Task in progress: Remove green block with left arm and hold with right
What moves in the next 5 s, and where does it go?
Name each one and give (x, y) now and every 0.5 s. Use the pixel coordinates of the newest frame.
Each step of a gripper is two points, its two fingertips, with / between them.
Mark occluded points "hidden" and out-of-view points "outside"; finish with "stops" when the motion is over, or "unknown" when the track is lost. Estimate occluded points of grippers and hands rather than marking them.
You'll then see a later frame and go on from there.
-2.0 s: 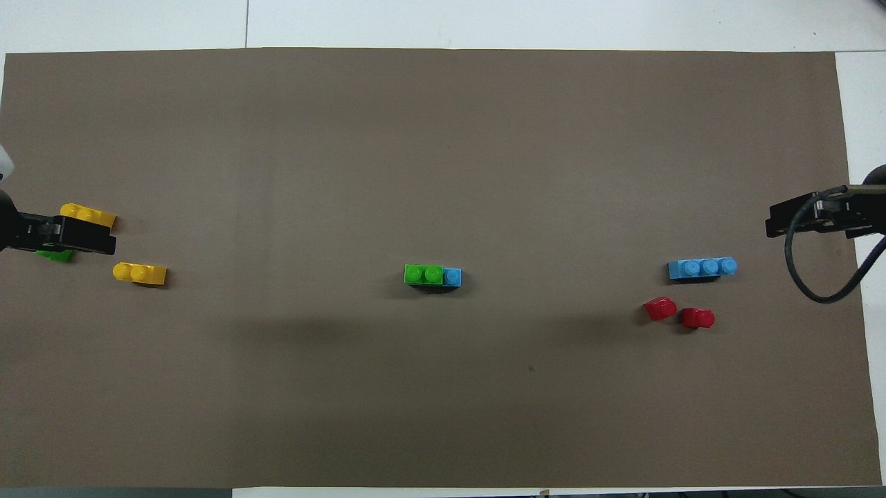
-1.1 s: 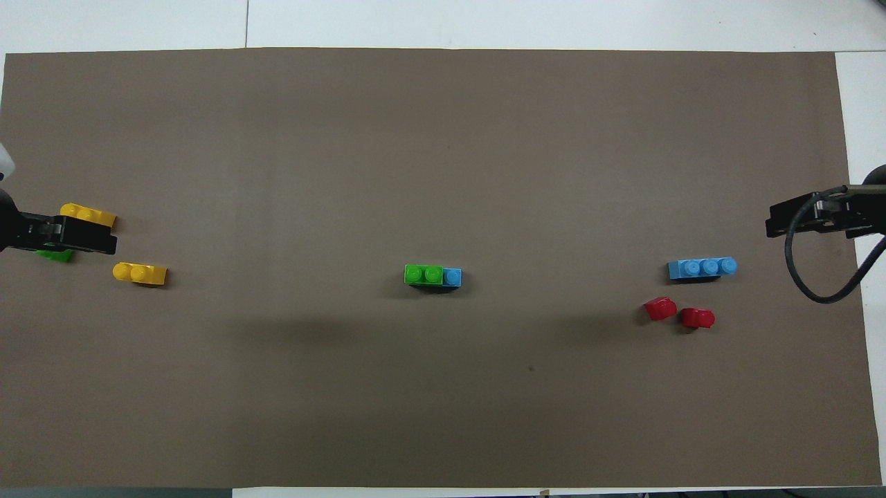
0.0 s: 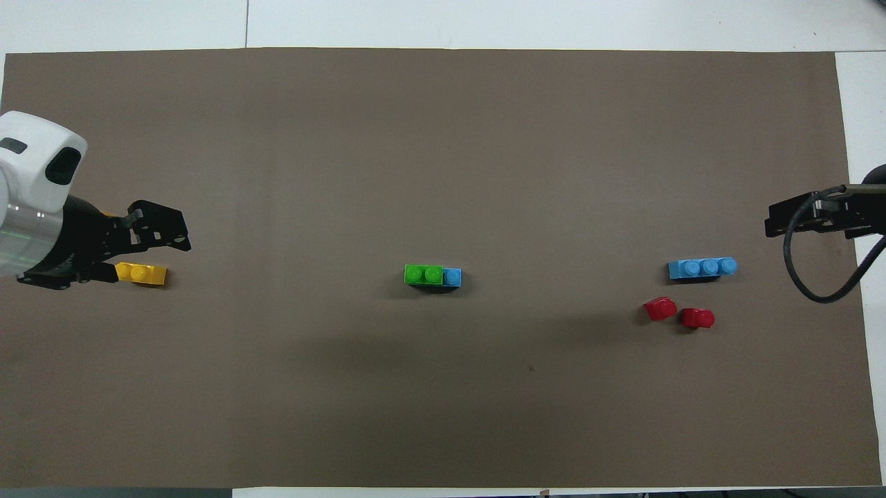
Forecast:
robot's left gripper: (215, 238)/(155, 282) (296, 235)/(263, 297) (369, 250)/(357, 311) (394, 249)/(392, 306) (398, 245)/(398, 300) (408, 240)/(411, 292) stops
robot's right gripper: (831, 236)/(756, 223) (692, 264)/(637, 221) (624, 281)/(580, 232) (582, 292)/(544, 242) (536, 297)/(514, 242) (505, 295)/(498, 239) (484, 292)/(483, 238) (471, 286)/(475, 235) (463, 292)/(467, 242) (453, 296)/(458, 248) (450, 293)/(453, 256)

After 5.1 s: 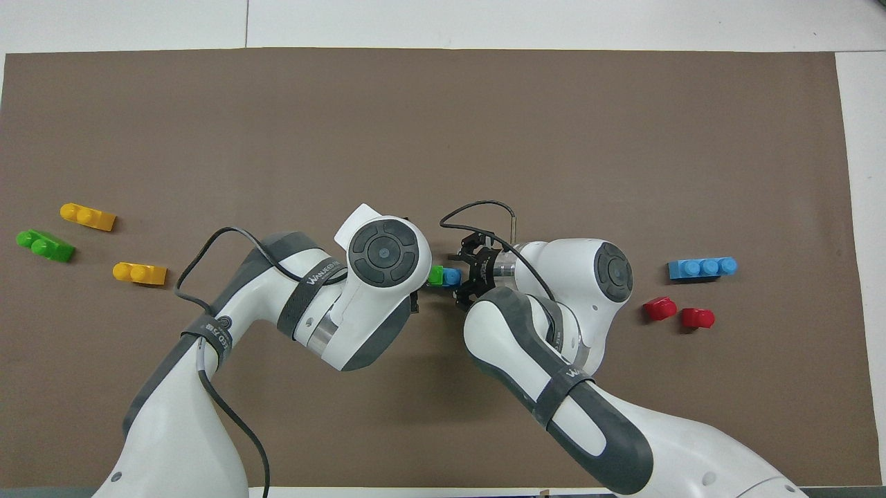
green block: (424, 275) (425, 268) (425, 266) (423, 264) (412, 257) (371, 242) (289, 218) (219, 206) (187, 200) (166, 197) (170, 198)
blue block: (433, 278) (433, 271) (435, 269) (435, 268) (435, 267) (435, 268) (448, 261) (506, 240) (583, 234) (644, 231) (660, 234)
robot's left gripper: (405, 241)/(410, 290) (405, 242)/(409, 291) (408, 252)/(411, 275) (409, 254)/(411, 272) (394, 244)/(396, 264) (358, 231)/(359, 251) (277, 205)/(275, 225) (193, 189)/(188, 208) (161, 181)/(154, 198) stops
robot's right gripper: (450, 289)/(453, 258) (451, 281)/(453, 263) (451, 281)/(453, 263) (452, 279)/(454, 261) (452, 279)/(454, 261) (452, 279)/(454, 261) (459, 274)/(460, 257) (529, 241)/(528, 223) (608, 230)/(605, 212) (661, 236)/(658, 218) (675, 240)/(671, 222)

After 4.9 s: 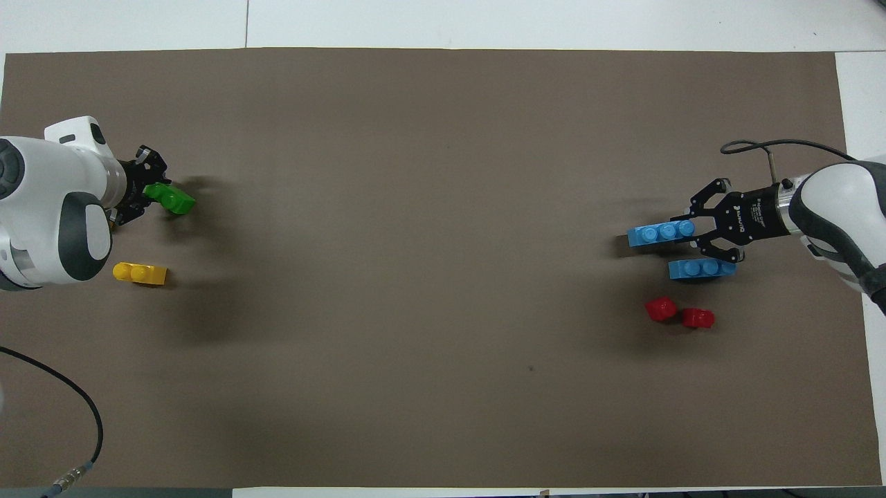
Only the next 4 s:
blue block: (662, 234) (653, 235) (639, 235) stops
robot's left gripper: (162, 178)/(154, 194) (165, 175)/(153, 199) (162, 159)/(141, 201) (146, 156)/(115, 197) (139, 164)/(91, 198) (125, 189)/(60, 207) (127, 222)/(54, 231) (137, 250)/(64, 258) (142, 256)/(70, 263)
robot's right gripper: (676, 239)/(672, 221) (667, 240)/(663, 222) (652, 240)/(648, 222) (656, 241)/(650, 211) (697, 225)/(674, 175) (774, 208)/(724, 175) (835, 222)/(766, 208) (838, 229)/(767, 216) (861, 227)/(784, 220)

